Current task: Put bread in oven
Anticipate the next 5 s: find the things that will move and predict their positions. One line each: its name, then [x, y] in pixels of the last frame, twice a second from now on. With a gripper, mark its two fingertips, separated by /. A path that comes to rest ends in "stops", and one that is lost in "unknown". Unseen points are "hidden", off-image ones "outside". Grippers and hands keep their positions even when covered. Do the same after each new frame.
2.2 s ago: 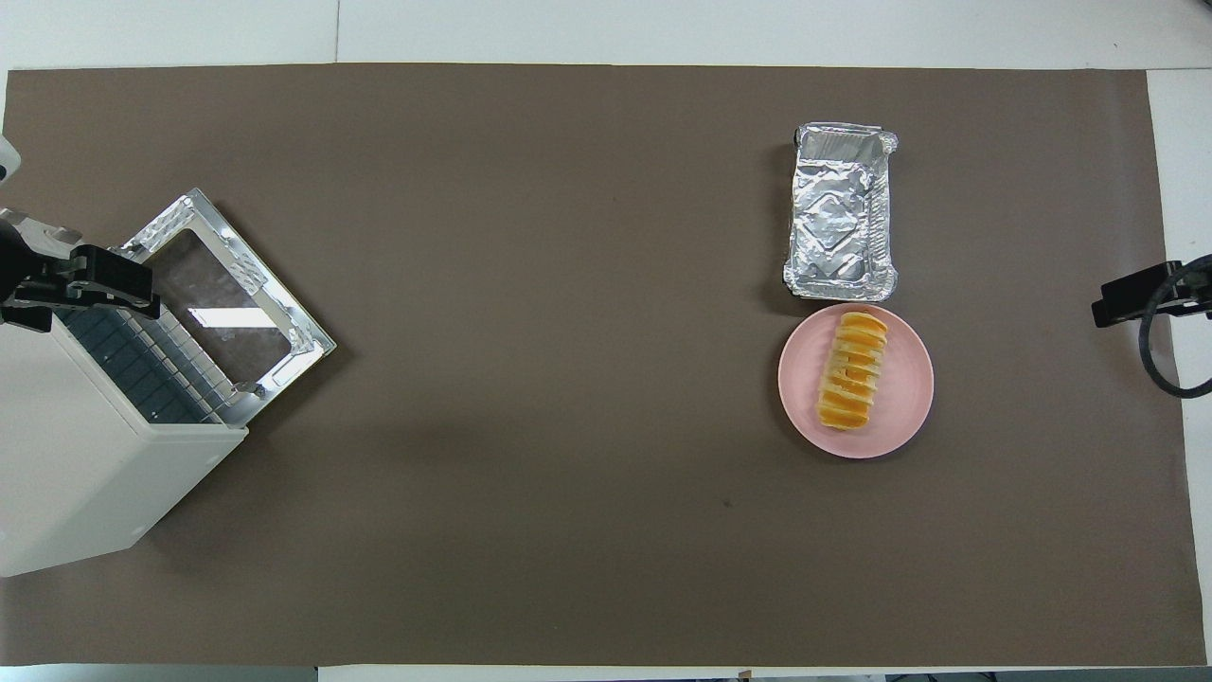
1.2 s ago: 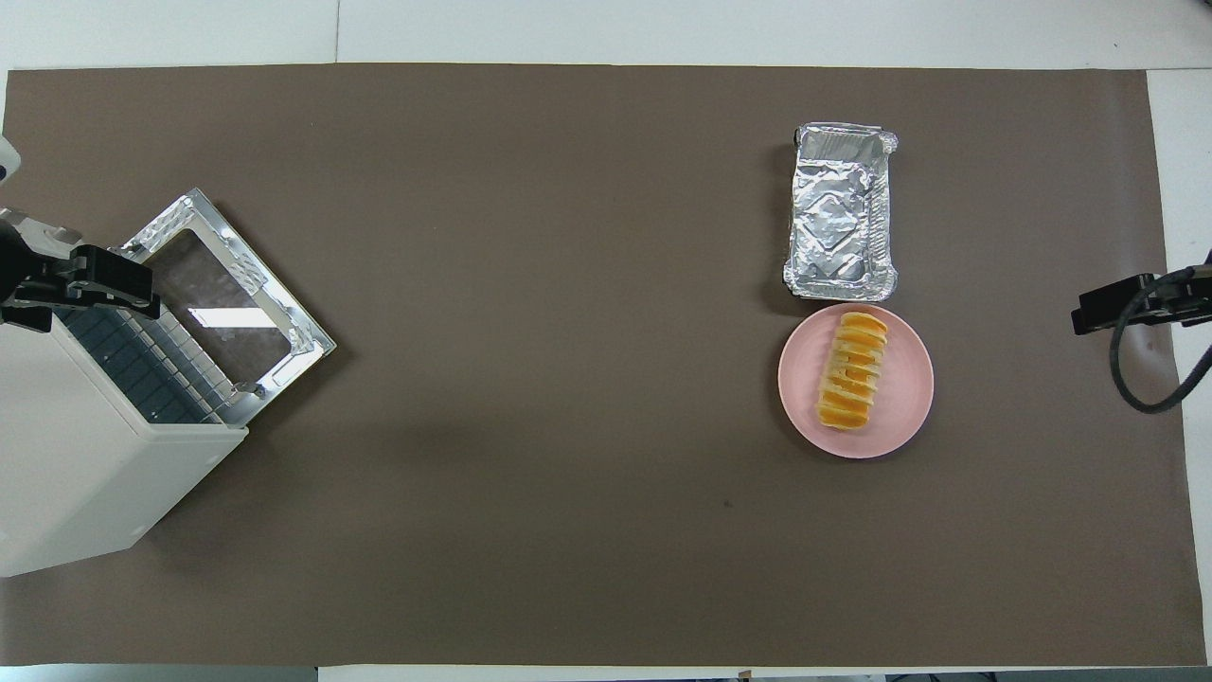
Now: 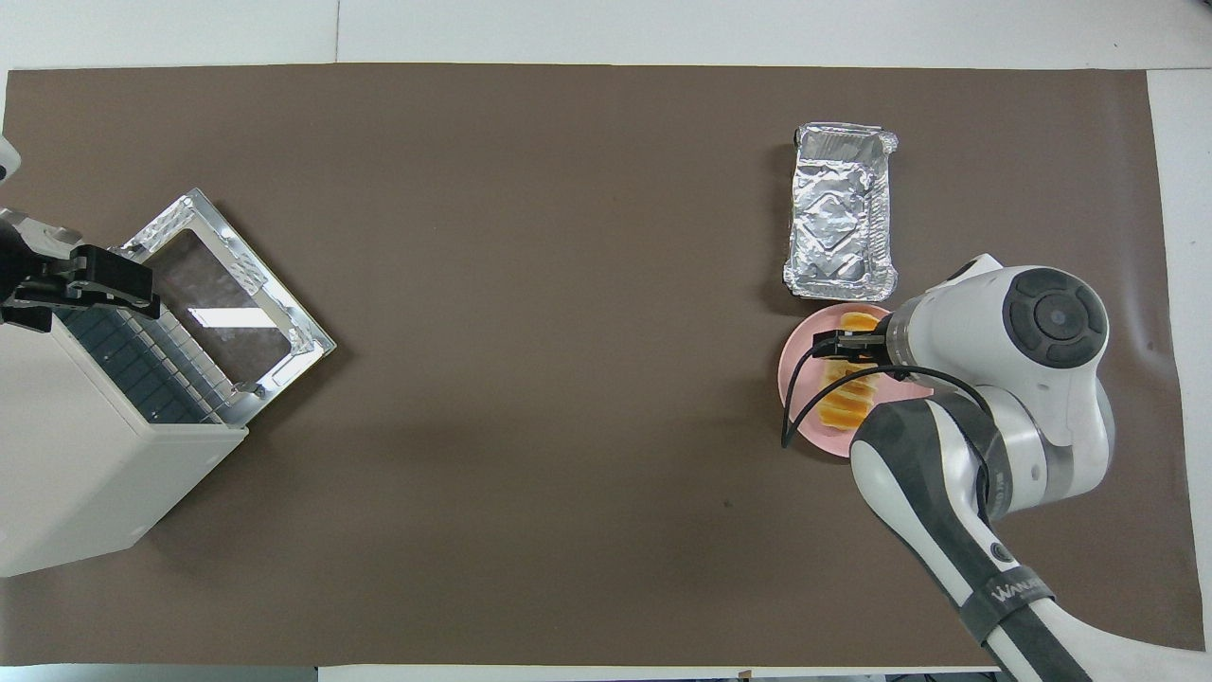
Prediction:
golden ridged bread loaf: [852, 369] [852, 369] [852, 369] [850, 369] [856, 362] [882, 307] [891, 242] [857, 200] [841, 205] [834, 216] [835, 222]
robot's right gripper: [903, 355]/[830, 351] [895, 360]/[826, 362] [888, 366]/[820, 369] [863, 368]/[833, 369] [861, 365]/[850, 365] [886, 311]/[877, 311] [907, 232]/[898, 233] [861, 199]/[853, 200] [850, 201]/[842, 202] [841, 216]/[833, 218] [882, 208]/[825, 217]

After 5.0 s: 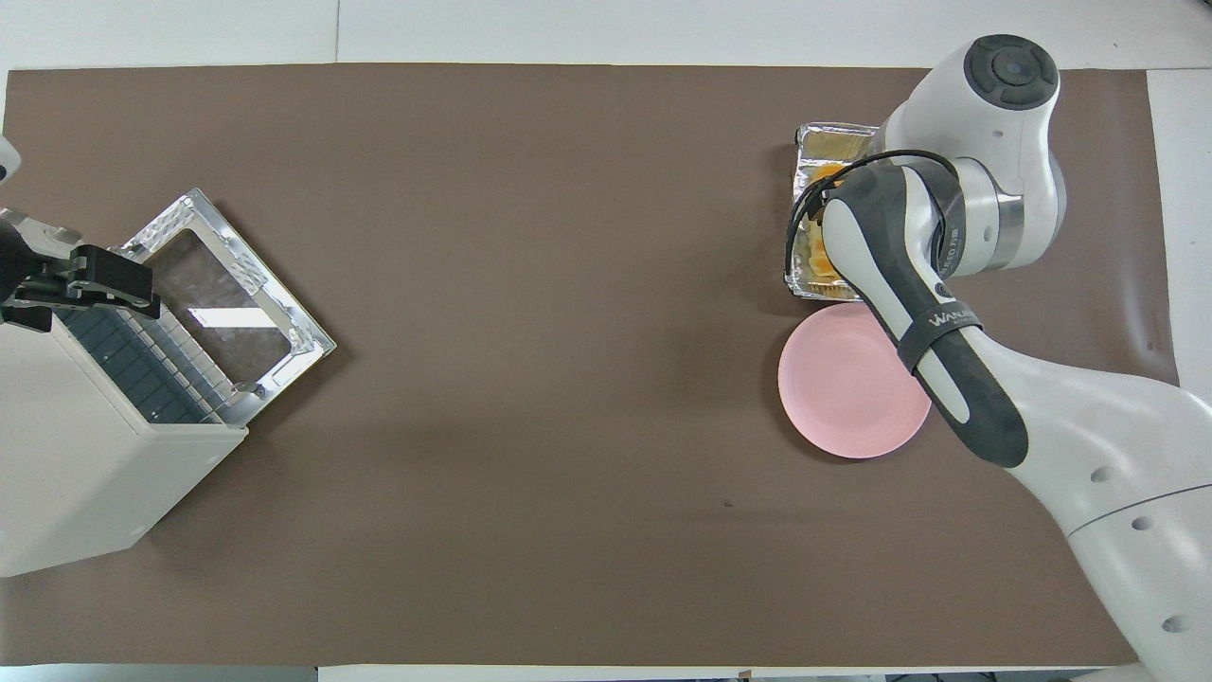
golden ridged bread loaf: [835, 222] [835, 222] [837, 221] [844, 223] [848, 231] [843, 231] [692, 259] [577, 312] [548, 326] [546, 334] [551, 335]
aluminium foil tray: [841, 212] [841, 212] [843, 212] [851, 214] [854, 217] [843, 216] [689, 245] [571, 301] [543, 319] stops
robot's right gripper: [877, 209]/[824, 218] [932, 190]/[861, 200] [938, 192]/[874, 198] [905, 193]/[892, 194] [896, 195]/[895, 195] [887, 184]/[886, 184] [723, 212]/[722, 212] [611, 270]/[610, 271] [592, 284]/[590, 285] [591, 290]/[589, 290] [614, 296]/[575, 300]

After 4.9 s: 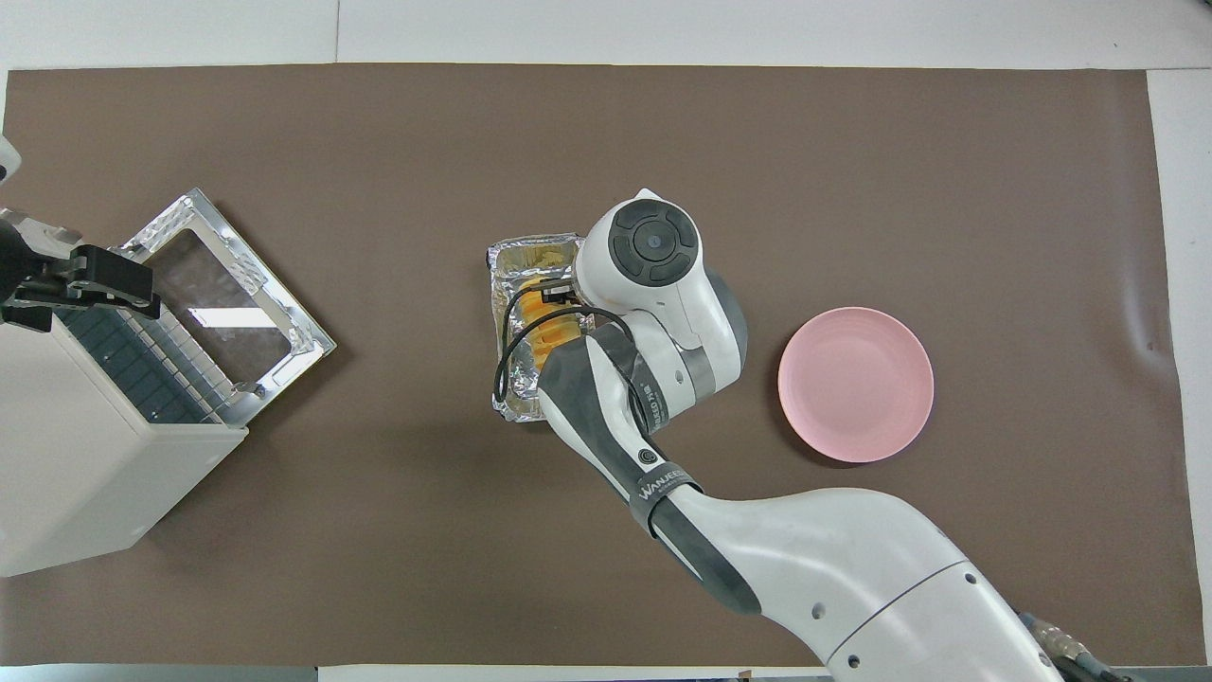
robot's right gripper: [606, 292]/[578, 296] [664, 287]/[595, 291] [816, 227]/[740, 217] [972, 209]/[894, 205] [1126, 228]/[1042, 237] [1177, 237]/[1086, 249] [1202, 238]/[1109, 249] outside/[1142, 269] outside/[1173, 308] outside/[1159, 301] outside/[1165, 312]

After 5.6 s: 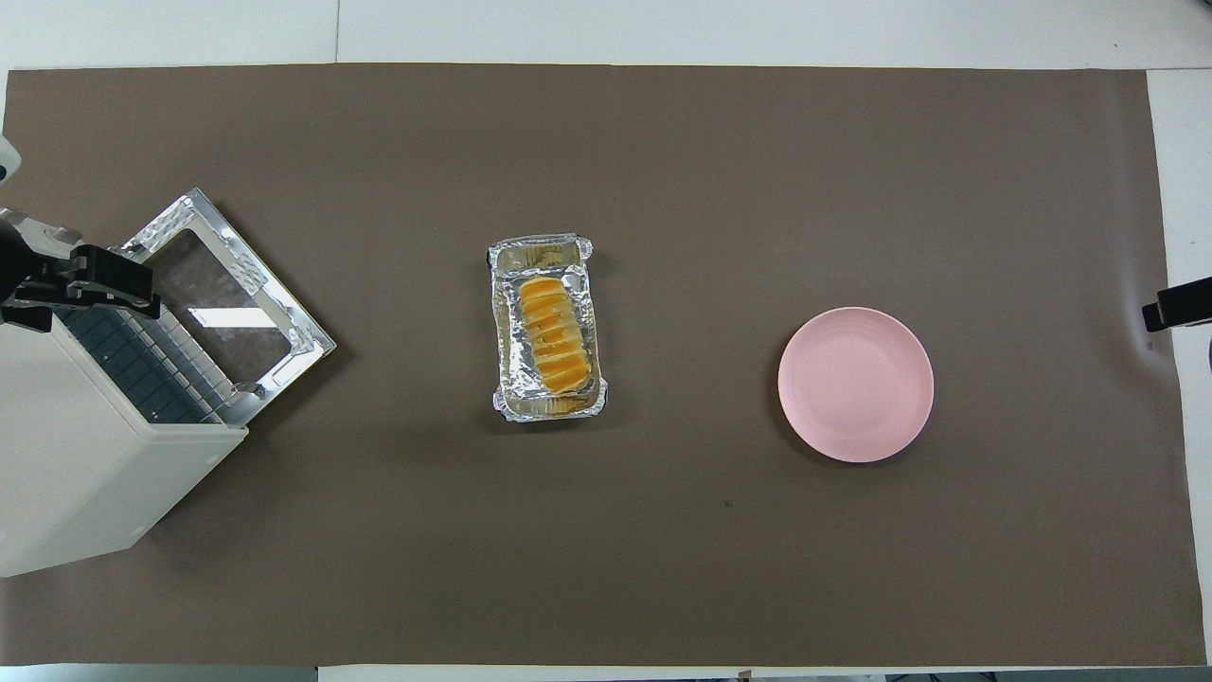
golden ridged bread loaf: [553, 335] [553, 335] [553, 335] [553, 335] [553, 335] [555, 335] [538, 326] [454, 304] [306, 296] [200, 320] [156, 341]
aluminium foil tray: [545, 328] [545, 328] [545, 328] [545, 328] [545, 328] [547, 328] [527, 318] [439, 298] [291, 294] [185, 320] [141, 336]
robot's left gripper: [147, 305]/[43, 318] [156, 310]/[52, 321] [358, 304]/[260, 319] [568, 314]/[492, 320] [630, 323]/[563, 327] [628, 335]/[579, 337] [594, 333]/[592, 333] [488, 275]/[487, 276] [335, 265]/[333, 266] [235, 294]/[234, 295] [189, 308]/[188, 309]

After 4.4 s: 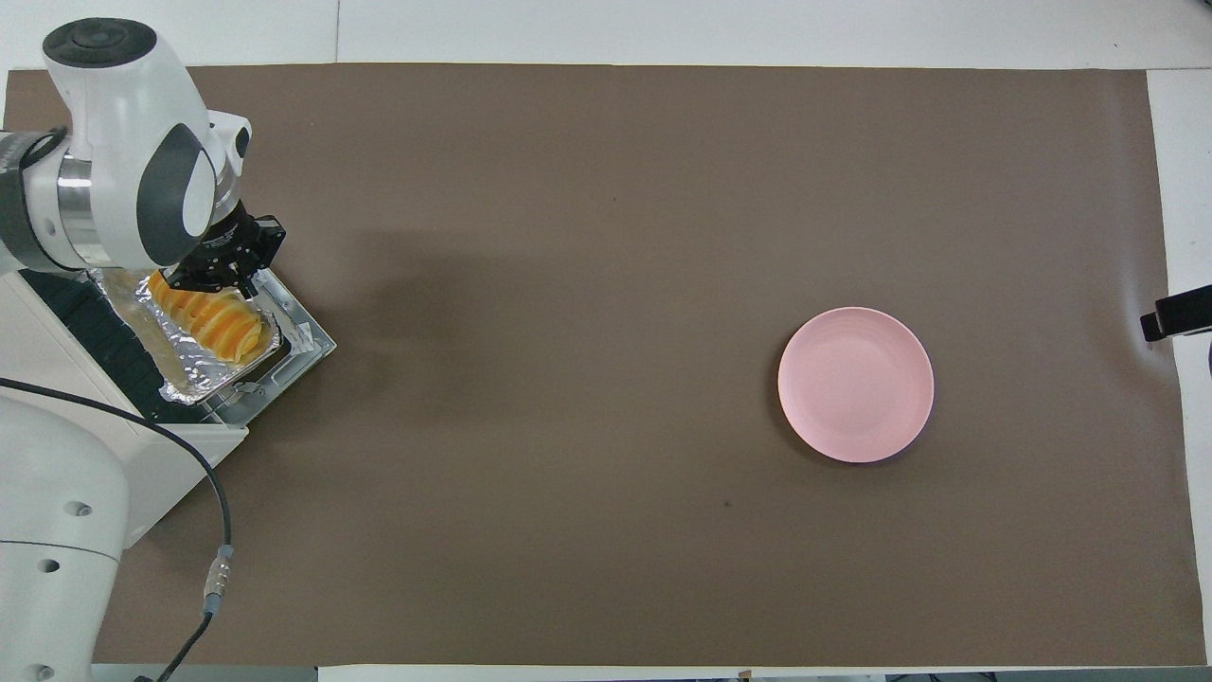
golden ridged bread loaf: [208, 316] [160, 339] [136, 347] [127, 349] stops
aluminium foil tray: [193, 316] [145, 335] [122, 337] stops
robot's left gripper: [246, 289]/[245, 289] [195, 308]/[194, 309] [170, 315]/[168, 316] [167, 299]/[127, 322] [178, 225]/[101, 269] [71, 232]/outside [30, 242]/outside [59, 253]/outside [99, 274]/[2, 276] stops

